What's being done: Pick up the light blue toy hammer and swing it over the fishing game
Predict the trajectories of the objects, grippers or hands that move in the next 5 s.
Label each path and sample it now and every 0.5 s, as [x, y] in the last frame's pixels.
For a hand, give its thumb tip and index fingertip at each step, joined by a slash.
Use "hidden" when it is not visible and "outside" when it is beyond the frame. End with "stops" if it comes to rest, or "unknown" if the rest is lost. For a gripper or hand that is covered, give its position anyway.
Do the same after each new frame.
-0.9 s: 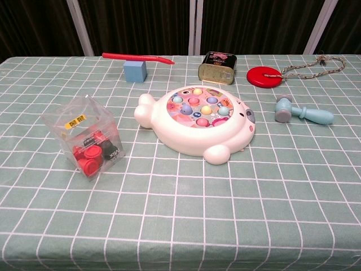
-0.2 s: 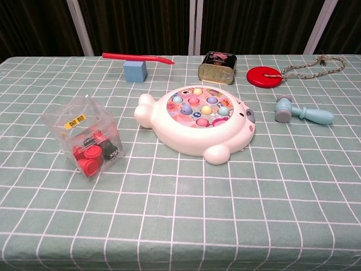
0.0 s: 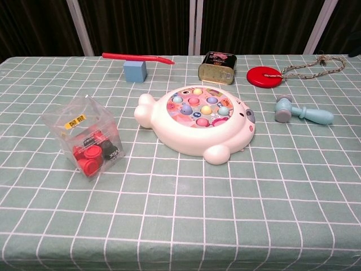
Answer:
light blue toy hammer: [302, 112] [302, 112] [302, 112] [300, 116] [314, 130] [328, 141] [334, 146] [335, 146] [335, 146] [332, 142] [333, 142]
five-fingered robot hand: [360, 71]/[349, 56] [306, 98]/[291, 84] [296, 104]/[285, 94] [290, 108]/[276, 99] [313, 125]/[294, 113] [344, 141]/[318, 126] [359, 144]/[335, 129] [360, 117]/[337, 96] [360, 134]/[336, 116] [343, 144]/[324, 122] [335, 151]/[321, 129]

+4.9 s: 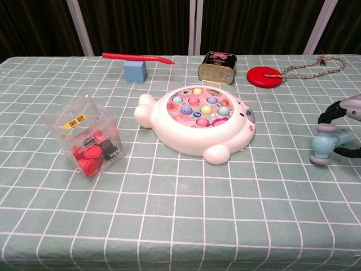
light blue toy hammer: [332, 141] [337, 146] [340, 144] [342, 140] [347, 102] [292, 86] [234, 81] [223, 83] [228, 78] [255, 79] [300, 92]
five-fingered robot hand: [334, 150]/[319, 126] [340, 154]/[328, 141] [337, 152]/[326, 138] [334, 146]/[324, 131] [336, 110]/[328, 91] [283, 94]/[273, 78] [226, 89]/[214, 74] [214, 91]/[202, 76] [218, 87]/[207, 71] [244, 87]/[235, 71] [291, 99]/[279, 82]

